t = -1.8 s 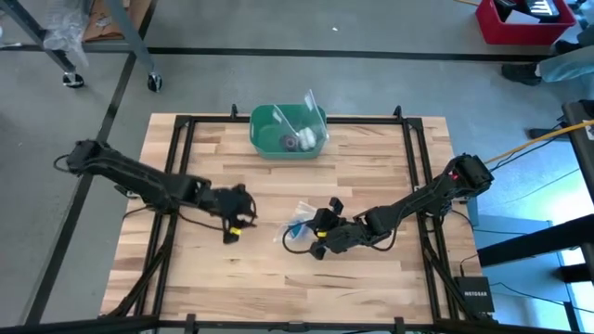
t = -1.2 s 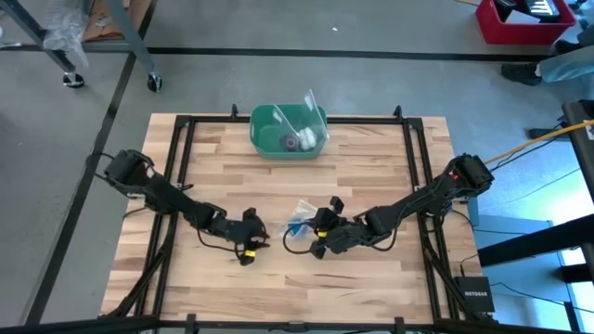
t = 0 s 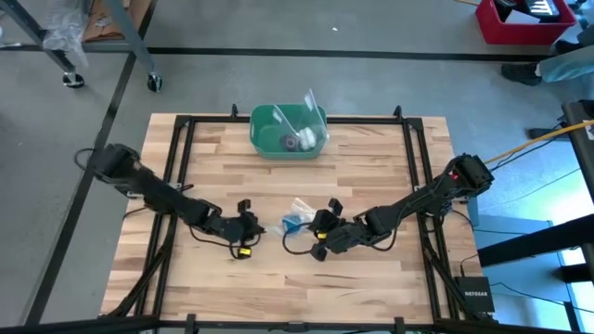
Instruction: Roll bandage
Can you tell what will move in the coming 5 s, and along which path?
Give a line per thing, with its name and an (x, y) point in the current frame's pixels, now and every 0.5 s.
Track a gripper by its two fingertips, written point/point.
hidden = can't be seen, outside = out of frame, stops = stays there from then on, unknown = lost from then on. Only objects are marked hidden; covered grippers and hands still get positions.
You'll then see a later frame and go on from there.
clear zip bag with blue bandage roll: (292, 221) (278, 219) (276, 220) (276, 219) (276, 218) (281, 214) (281, 216) (283, 217) (283, 216) (288, 214) (310, 219)
robot's left gripper: (267, 232)/(267, 232) (247, 223)/(247, 223) (247, 222)/(247, 222) (246, 222)/(246, 222) (248, 222)/(248, 222) (246, 222)/(246, 222) (250, 220)/(250, 222) (256, 216)/(256, 224) (257, 217)/(257, 221) (258, 209)/(258, 209) (253, 200)/(253, 200)
robot's right gripper: (305, 225)/(305, 225) (303, 237)/(304, 230) (265, 227)/(267, 213) (249, 226)/(250, 214) (250, 224)/(251, 217) (256, 222)/(256, 220) (257, 219)/(257, 218) (260, 221)/(260, 220) (260, 220)/(260, 219) (260, 214)/(261, 213) (276, 214)/(276, 213)

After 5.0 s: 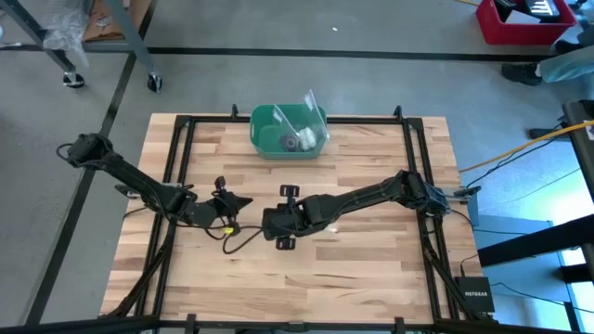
clear zip bag with blue bandage roll: (312, 220) (310, 221) (310, 221) (309, 220) (309, 220) (302, 215) hidden (291, 211) stops
robot's left gripper: (253, 200)/(253, 200) (258, 214)/(258, 218) (266, 210)/(266, 220) (269, 213)/(269, 218) (269, 211)/(269, 211) (264, 207)/(264, 207) stops
robot's right gripper: (277, 214)/(277, 213) (273, 215)/(273, 214) (272, 215)/(273, 214) (273, 215)/(273, 214) (273, 214)/(273, 213) (285, 211)/(285, 210) (302, 207)/(302, 206) (312, 219)/(314, 204) (313, 228)/(318, 211) (295, 223)/(301, 207) (294, 216)/(295, 215)

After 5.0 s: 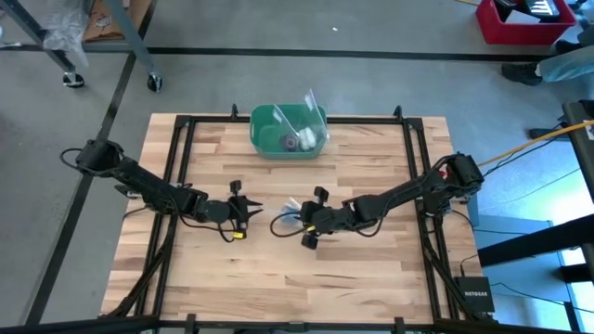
clear zip bag with blue bandage roll: (291, 213) (284, 187) (272, 127) (273, 124) (272, 119) (264, 126) (270, 129) (271, 131) stops
robot's left gripper: (263, 206)/(263, 209) (241, 199)/(242, 209) (231, 206)/(231, 216) (231, 208)/(231, 217) (233, 208)/(233, 218) (233, 208)/(233, 218) (233, 208)/(233, 218) (232, 208)/(233, 218) (232, 210)/(232, 219) (226, 195)/(226, 201) (222, 189)/(222, 190)
robot's right gripper: (294, 217)/(295, 215) (292, 192)/(292, 191) (281, 124)/(281, 124) (274, 122)/(274, 122) (277, 121)/(278, 121) (269, 125)/(269, 125) (281, 130)/(281, 130) (270, 132)/(281, 129) (246, 185)/(249, 169) (287, 197)/(286, 192) (338, 183)/(338, 181)

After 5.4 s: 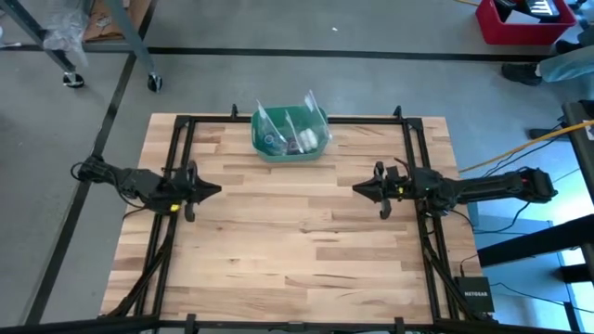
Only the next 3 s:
robot's left gripper: (224, 190)/(224, 191) (227, 208)/(226, 209) (229, 200)/(229, 201) stops
robot's right gripper: (352, 189)/(352, 187) (365, 199)/(365, 198) stops

